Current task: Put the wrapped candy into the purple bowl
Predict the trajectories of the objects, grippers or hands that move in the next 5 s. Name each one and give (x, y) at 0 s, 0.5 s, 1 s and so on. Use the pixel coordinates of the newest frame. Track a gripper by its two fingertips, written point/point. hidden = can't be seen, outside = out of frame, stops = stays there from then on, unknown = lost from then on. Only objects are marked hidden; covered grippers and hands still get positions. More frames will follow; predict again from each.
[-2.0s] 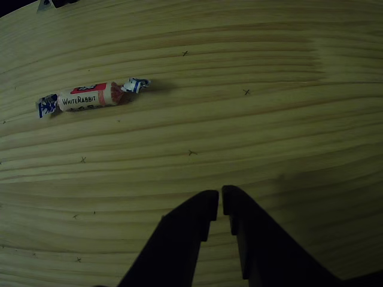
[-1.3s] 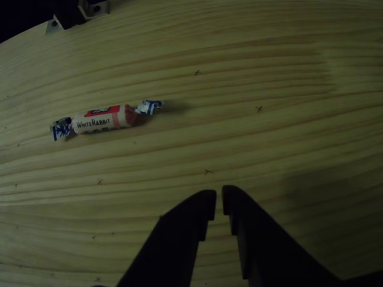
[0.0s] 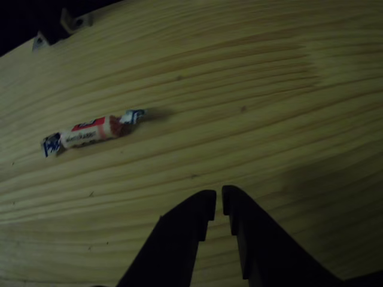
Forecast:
White Rabbit wrapped candy: (92, 132) (88, 143) (73, 151) (119, 89) (147, 129) (195, 122) (181, 146) (180, 158) (179, 171) (170, 180) (205, 170)
black two-finger gripper: (212, 192)/(226, 187) (212, 192)/(226, 187) (212, 192)/(226, 187) (204, 191)/(226, 187) (195, 191)/(226, 187) (142, 188)/(227, 187) (138, 188)/(226, 187) (136, 188)/(226, 187) (133, 188)/(226, 187) (145, 188)/(227, 187) (181, 189)/(227, 187)

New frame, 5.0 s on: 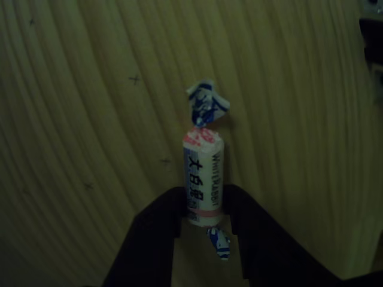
White Rabbit wrapped candy: (205, 170) (205, 173) (205, 172) (205, 172) (191, 173) (174, 175) (137, 191) (71, 227) (5, 263) hidden hidden
black two-finger gripper: (181, 189)/(227, 187) (181, 193)/(226, 191) (181, 192)/(227, 190) (181, 192)/(227, 190) (168, 192)/(227, 189) (153, 191)/(227, 189) (155, 192)/(227, 189) (183, 194)/(226, 190) (212, 196)/(226, 191) (212, 193)/(226, 188) (212, 193)/(226, 188)

